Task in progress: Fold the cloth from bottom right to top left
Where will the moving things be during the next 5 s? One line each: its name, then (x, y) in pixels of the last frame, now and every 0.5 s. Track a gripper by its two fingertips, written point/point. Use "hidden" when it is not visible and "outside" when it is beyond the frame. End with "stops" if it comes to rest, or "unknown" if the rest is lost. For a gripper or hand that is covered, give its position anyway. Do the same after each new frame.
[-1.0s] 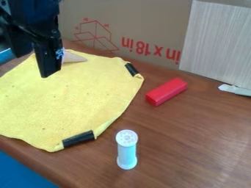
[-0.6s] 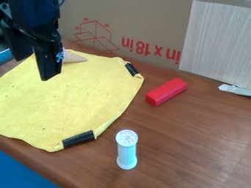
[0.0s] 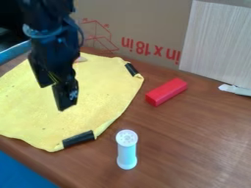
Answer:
yellow cloth with black tape: (61, 98) (61, 98) (61, 98) (61, 98) (61, 98) (58, 97) (56, 91) (54, 85) (55, 80) (53, 70) (54, 63)
toy ice cream cone: (68, 57) hidden (68, 57) (68, 57) (68, 57) (68, 57) (68, 57) (67, 57) (62, 56) hidden hidden
black robot gripper: (67, 108)/(47, 85) (74, 131)/(57, 105) (75, 144)/(59, 117) (75, 150)/(63, 127) (72, 149)/(67, 138) (62, 143)/(59, 134) (45, 117)/(43, 109) (32, 91)/(30, 84) (28, 63)/(28, 57) (32, 45)/(32, 40) (37, 31)/(37, 27)

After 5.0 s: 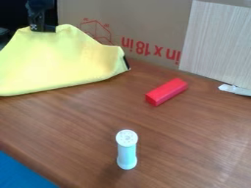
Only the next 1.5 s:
black robot gripper: (37, 31)/(37, 27) (39, 31)/(40, 27) (34, 38)/(36, 32) (30, 45)/(32, 37)

